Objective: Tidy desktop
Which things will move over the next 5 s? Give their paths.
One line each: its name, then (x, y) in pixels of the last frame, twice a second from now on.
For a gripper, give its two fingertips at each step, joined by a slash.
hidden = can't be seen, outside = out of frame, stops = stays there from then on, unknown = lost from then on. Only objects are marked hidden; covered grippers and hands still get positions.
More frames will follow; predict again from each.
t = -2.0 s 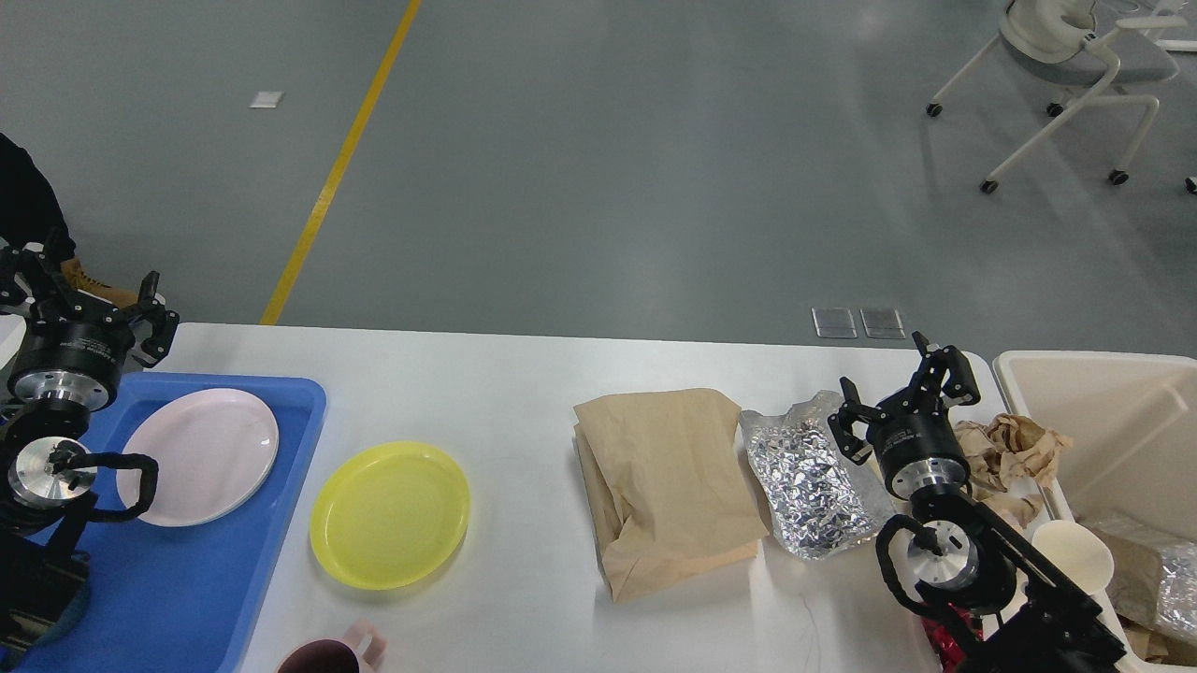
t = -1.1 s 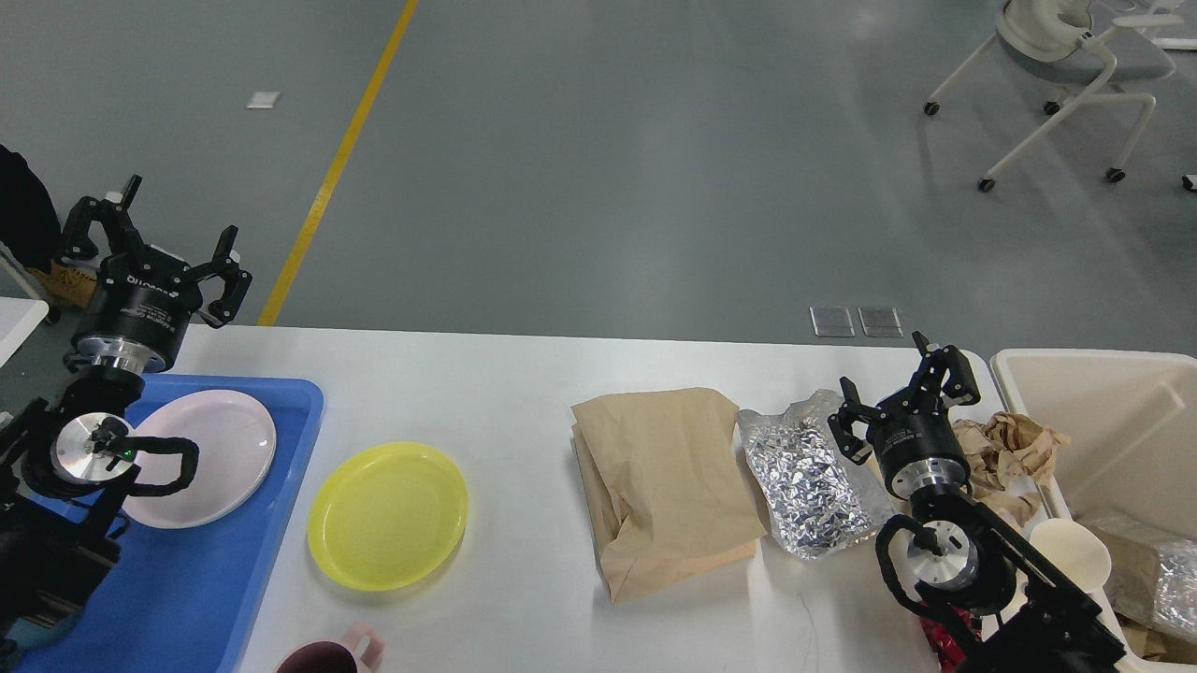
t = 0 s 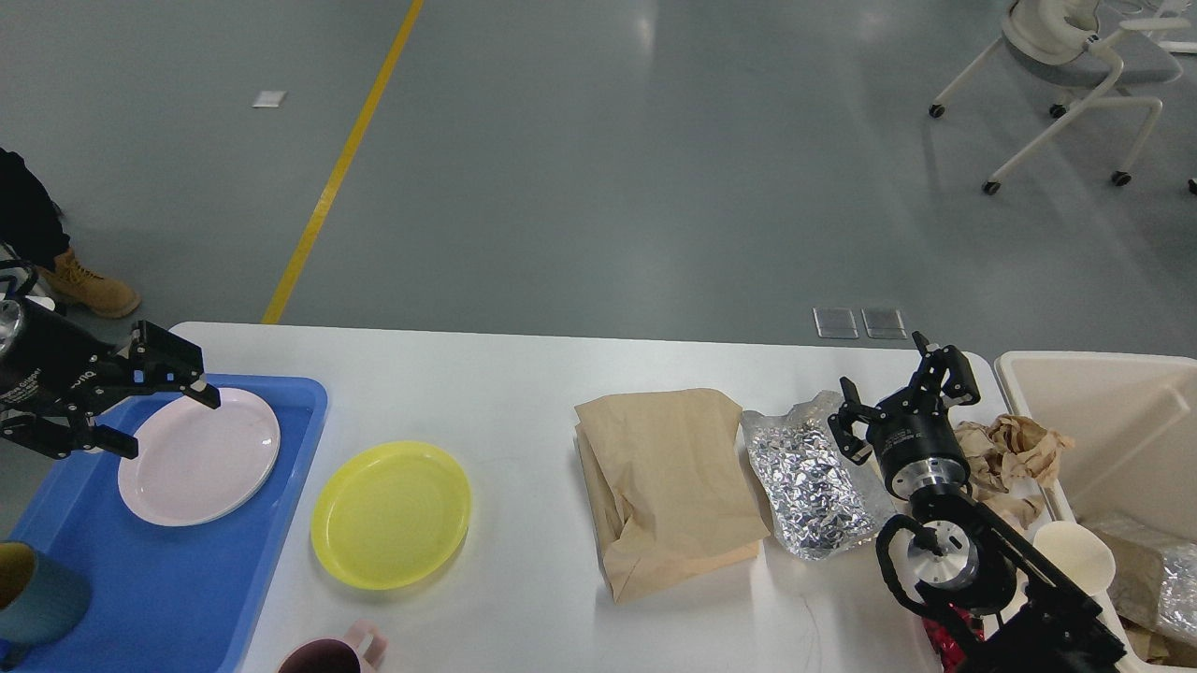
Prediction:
pink mug: (331, 667) (331, 667) (331, 667) (331, 667) (331, 667) (331, 667) (331, 667) (326, 630) (242, 584) (146, 582) (164, 603)
robot's left gripper: (217, 396)/(145, 444) (272, 442)/(182, 433) (327, 596)/(238, 581) outside/(238, 663) (304, 671)/(220, 652) outside outside (290, 649)/(290, 649) (198, 591)/(198, 591) (65, 596)/(63, 597) (111, 630)/(106, 632)

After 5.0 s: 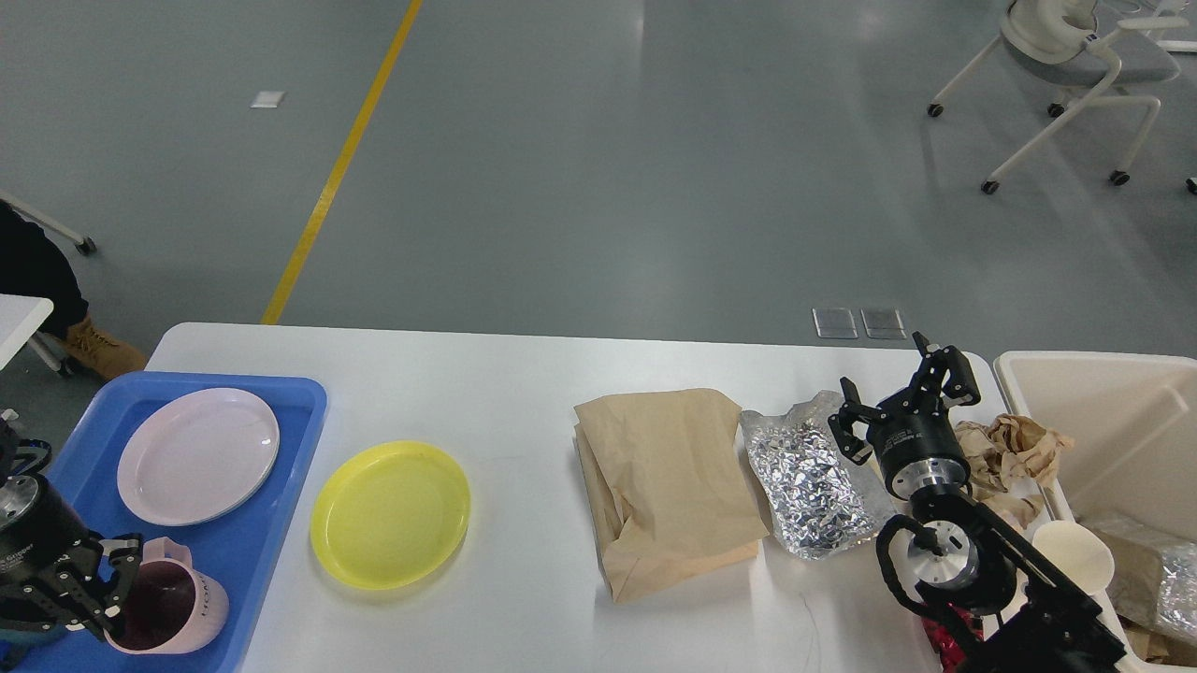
robot's left gripper: (109, 630)/(105, 631) (151, 626)/(63, 659) (130, 481)/(29, 506) (202, 270)/(98, 262) (373, 455)/(295, 460) (359, 543)/(279, 551) (349, 568)/(269, 574) (357, 547)/(280, 551) (372, 556)/(299, 562) (375, 565)/(317, 571) (348, 581)/(332, 582)

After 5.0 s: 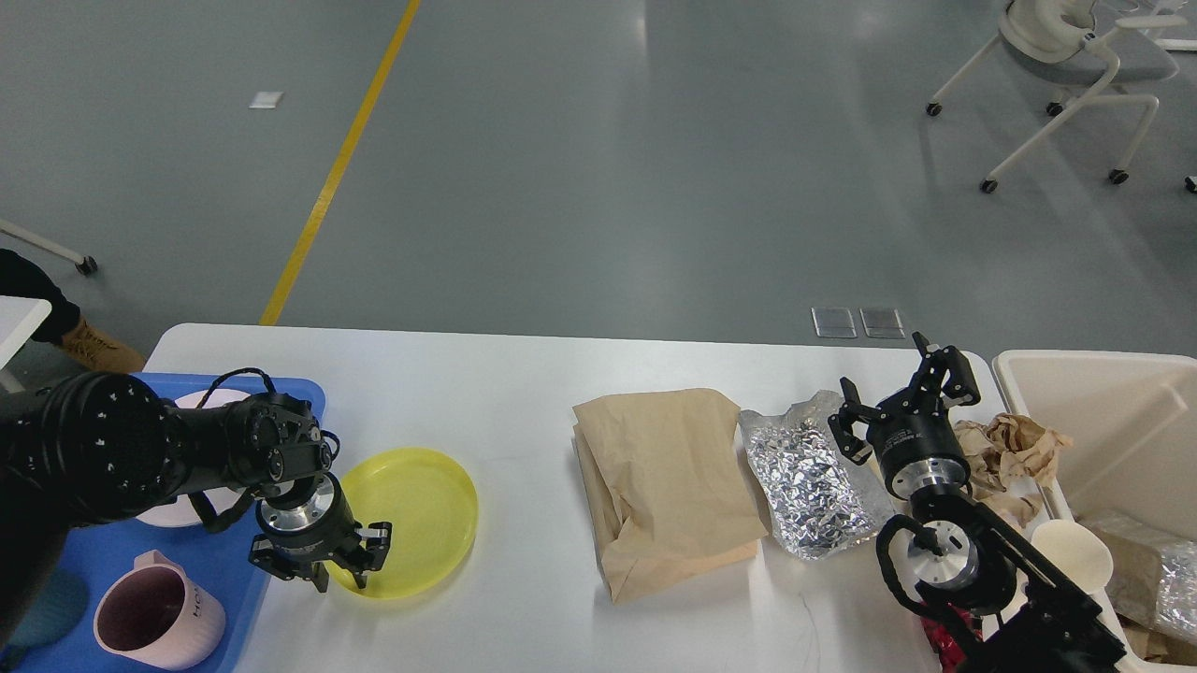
yellow plate: (398, 523) (398, 593) (400, 569) (407, 546) stops
robot's left gripper: (349, 580)/(332, 582) (317, 610)/(317, 610) (308, 521)/(308, 521) (291, 412)/(291, 412) (331, 419)/(244, 423) (263, 361)/(160, 347) (348, 454)/(265, 443) (386, 507)/(309, 507) (373, 559)/(297, 559) (364, 562)/(309, 564) (343, 573)/(329, 573)

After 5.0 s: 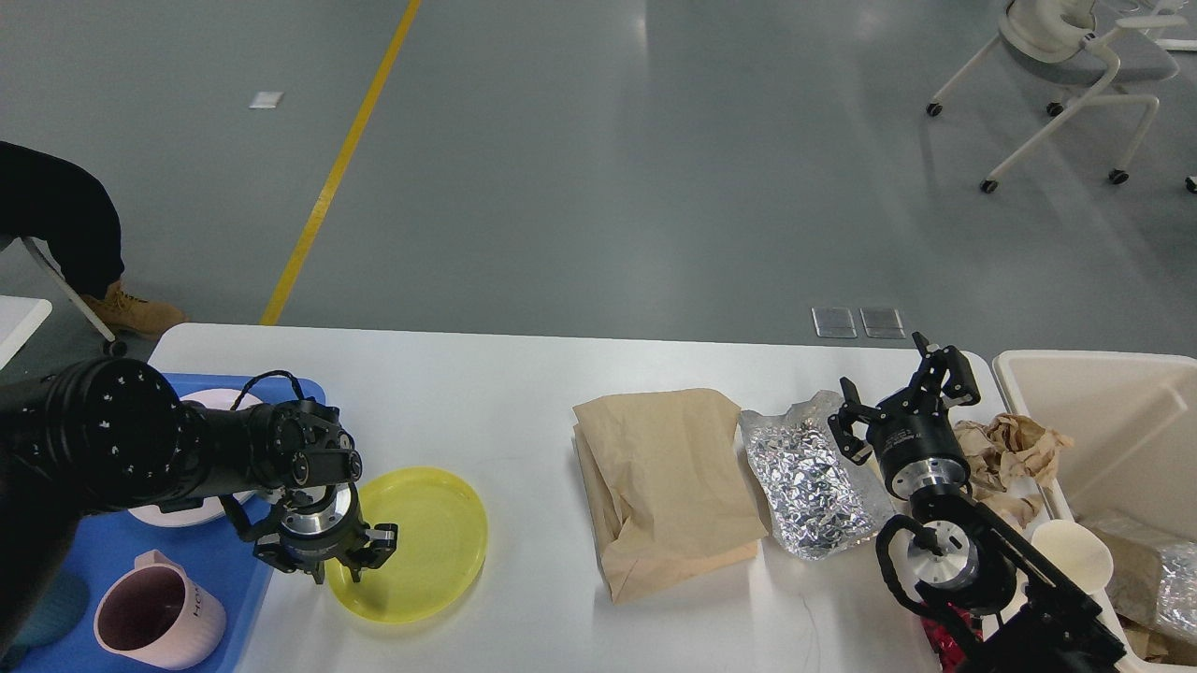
yellow plate: (406, 546) (413, 566) (411, 532) (410, 514) stops
robot's left gripper: (343, 573)/(329, 573) (332, 575)/(332, 575) (311, 470)/(311, 470) (323, 447)/(305, 449) (306, 387)/(221, 385) (329, 331)/(237, 328) (404, 404)/(329, 404) (416, 472)/(345, 478) (400, 534)/(327, 541) (397, 542)/(326, 550) (387, 548)/(339, 554)

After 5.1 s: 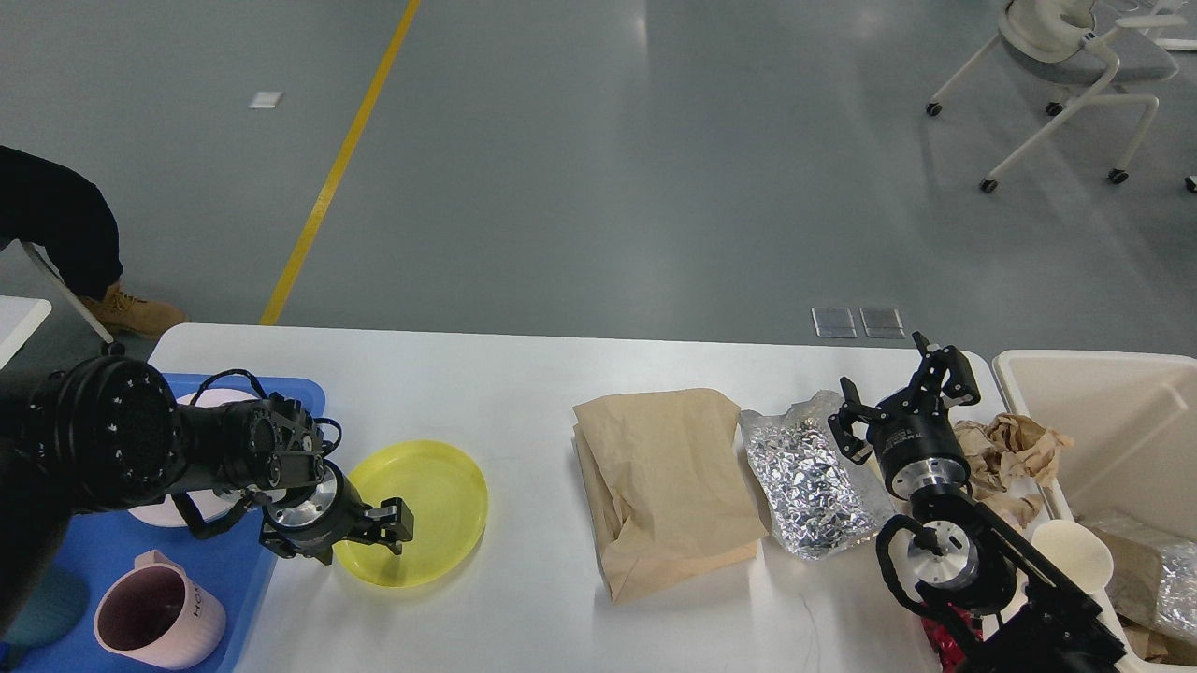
yellow plate: (410, 514) (436, 533) (425, 555) (402, 493) (347, 397) (275, 392) (211, 413) (189, 434) (196, 453) stops
robot's left gripper: (385, 546)/(342, 552) (362, 557)/(355, 558) (349, 564)/(349, 564) (326, 495)/(326, 495) (281, 401)/(281, 401) (185, 422)/(185, 422) (144, 461)/(144, 461) (103, 474)/(100, 477) (124, 446)/(58, 496) (137, 407)/(72, 463) (180, 319)/(185, 391)

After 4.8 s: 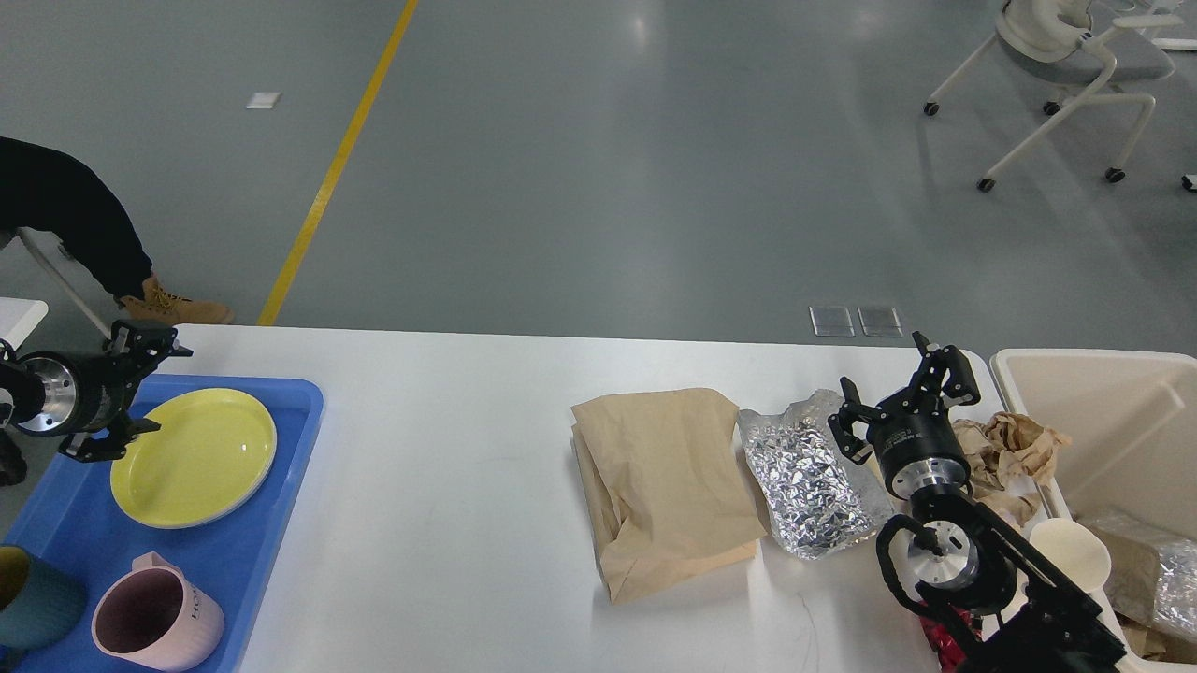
robot's left gripper: (169, 364)/(126, 428) (140, 250)/(200, 309) (68, 241)/(156, 280) (136, 263)/(219, 297) (165, 262)/(245, 299) (226, 286)/(299, 323) (193, 292)/(272, 323) (176, 290)/(258, 317) stops

